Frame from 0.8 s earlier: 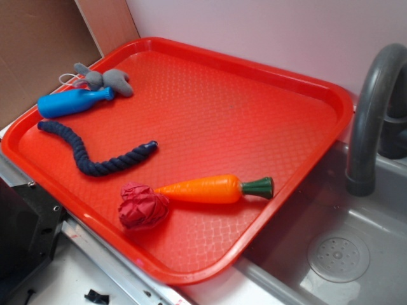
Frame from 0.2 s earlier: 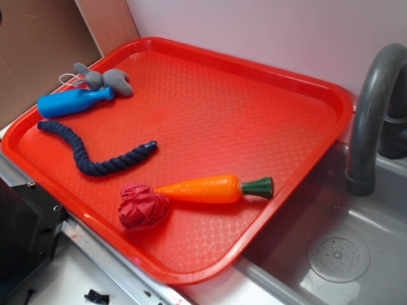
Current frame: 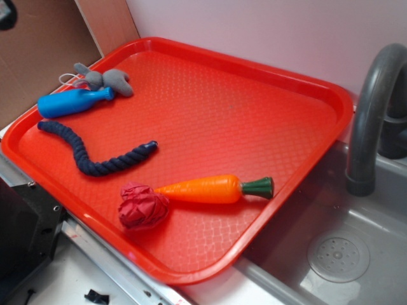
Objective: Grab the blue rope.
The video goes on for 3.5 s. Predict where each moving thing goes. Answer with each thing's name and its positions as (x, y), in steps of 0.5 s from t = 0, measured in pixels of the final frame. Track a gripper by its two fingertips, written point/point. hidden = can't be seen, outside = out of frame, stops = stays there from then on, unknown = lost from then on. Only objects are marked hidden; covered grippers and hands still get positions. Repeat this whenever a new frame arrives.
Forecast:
dark blue rope: (90, 160) (90, 160) (90, 160) (90, 160) (91, 159) (92, 163) (92, 159) (52, 132)
robot's right gripper: outside/(8, 20) (16, 65)/(63, 40) (42, 111)/(83, 82) (63, 140)/(101, 115) (71, 143)/(106, 122) (78, 142)/(98, 130) (86, 125)/(104, 120) (79, 73)/(96, 74)

